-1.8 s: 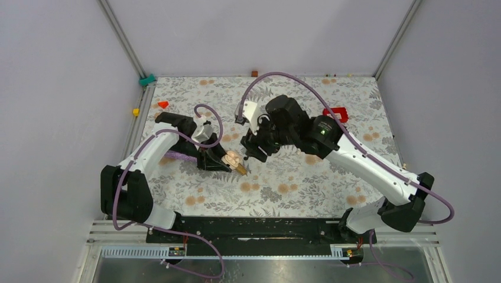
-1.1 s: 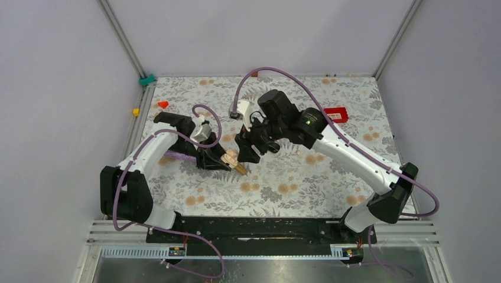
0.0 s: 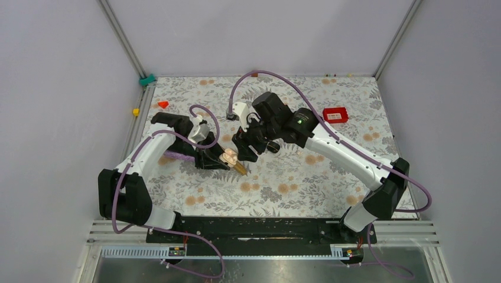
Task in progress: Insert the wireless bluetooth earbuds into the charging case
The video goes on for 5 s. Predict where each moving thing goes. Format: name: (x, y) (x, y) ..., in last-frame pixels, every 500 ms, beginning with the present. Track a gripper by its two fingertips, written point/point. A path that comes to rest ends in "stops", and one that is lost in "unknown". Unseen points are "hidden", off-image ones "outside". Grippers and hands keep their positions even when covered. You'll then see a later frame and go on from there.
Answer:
robot's right gripper: (238, 158)/(245, 144) (238, 158)/(244, 144) (237, 155)/(244, 142) (270, 138)/(284, 120) (271, 148)/(281, 133) (239, 154)/(246, 134) (231, 160)/(239, 141) (239, 148)/(251, 127) (269, 128)/(286, 111) (297, 142)/(310, 136) (290, 147)/(303, 143)

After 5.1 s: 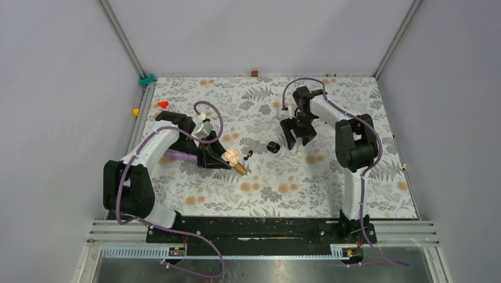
robot's right gripper: (290, 149)/(303, 145) (287, 156)/(301, 154) (285, 162)/(300, 161) (291, 143)/(305, 135) (289, 151)/(300, 146) (288, 154)/(299, 150) (289, 157)/(299, 154) (290, 161)/(298, 159) (292, 161)/(298, 159) (294, 155)/(297, 154) (295, 130)/(298, 128)

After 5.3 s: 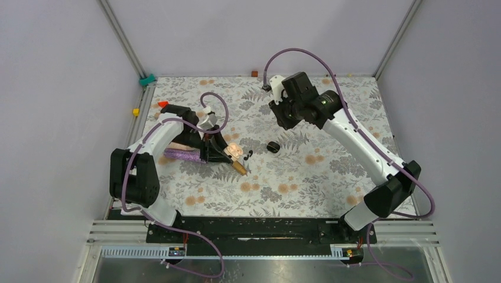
pink charging case: (233, 151) (237, 152) (239, 141) (241, 139) (243, 140) (244, 141) (244, 141) (244, 142) (244, 143) stops
robot's left gripper: (235, 156)/(234, 161) (237, 158)/(235, 162) (239, 150)/(239, 154) (249, 138)/(250, 143) (251, 139)/(252, 143) (250, 140)/(251, 144) (250, 140)/(251, 145) (250, 141)/(251, 146) (250, 143)/(251, 148) stops
robot's right gripper: (280, 123)/(283, 121) (277, 122)/(280, 118) (276, 122)/(279, 119) (260, 124)/(262, 120) (253, 131)/(255, 126) (250, 133)/(253, 129) (249, 133)/(251, 129) (248, 135)/(250, 131) (248, 138)/(250, 133) (247, 140)/(250, 135) (246, 142)/(249, 137)

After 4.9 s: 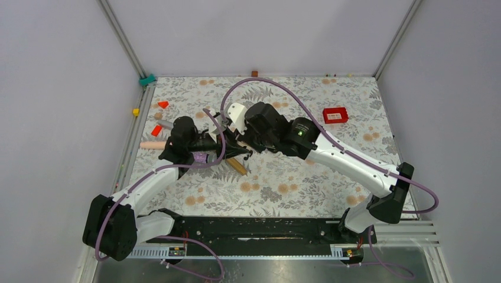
pink charging case: (243, 146) (243, 146) (245, 149) (246, 151) (245, 157) (244, 159) (251, 141) (260, 122) (262, 119) stops
robot's left gripper: (248, 144)/(249, 149) (248, 144)/(249, 149) (249, 147)/(249, 152) (249, 155)/(248, 160) (248, 161)/(247, 166) (248, 162)/(247, 167) (250, 152)/(250, 157) (261, 127)/(263, 129) (262, 126)/(264, 125) (261, 126)/(267, 123) (250, 125)/(261, 120)
robot's right gripper: (247, 141)/(249, 137) (243, 146)/(247, 138) (244, 150)/(252, 133) (261, 137)/(276, 114) (252, 145)/(265, 123) (251, 161)/(258, 138) (258, 146)/(270, 123) (297, 129)/(318, 109) (297, 130)/(318, 112) stops

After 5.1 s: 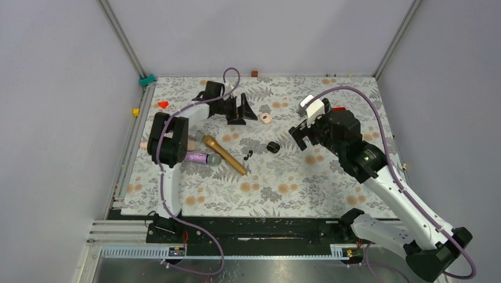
robot's left gripper: (246, 122)/(257, 118) (198, 97)/(211, 107) (195, 140)/(205, 148) (195, 139)/(204, 150) (195, 139)/(204, 149) (195, 139)/(204, 149) (195, 138)/(204, 149) (195, 138)/(204, 149) (195, 138)/(204, 149) (197, 137)/(206, 145) (223, 126)/(230, 136)
robot's right gripper: (293, 131)/(313, 113) (278, 126)/(295, 112) (270, 129)/(287, 119) (271, 138)/(286, 126) (276, 154)/(289, 138) (275, 154)/(289, 140) (273, 142)/(288, 139) (273, 150)/(286, 149) (273, 153)/(282, 152) (266, 161)/(274, 156) (265, 144)/(271, 135)

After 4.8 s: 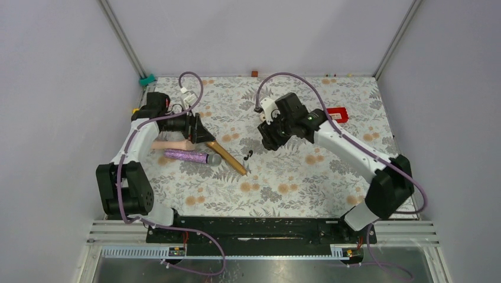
black charging case: (268, 145) (268, 145) (266, 145) hidden hidden (255, 137) (257, 145) (260, 155) (261, 157) (263, 152) (267, 144)
robot's left gripper: (208, 130)/(216, 138) (247, 126)/(252, 134) (263, 138)/(267, 145) (267, 142)/(269, 146) (269, 145)/(270, 147) (262, 143)/(262, 145) (254, 146)/(253, 150) (258, 153)/(257, 157) (260, 155)/(259, 159) (262, 149)/(256, 165) (234, 106)/(243, 134)
robot's right gripper: (265, 146)/(272, 139) (266, 149)/(271, 138) (265, 151)/(269, 139) (266, 150)/(270, 138) (267, 150)/(272, 139) (269, 152)/(278, 127) (266, 157)/(271, 140) (264, 164)/(265, 150) (263, 161)/(264, 154) (266, 158)/(267, 154) (276, 137)/(277, 131)

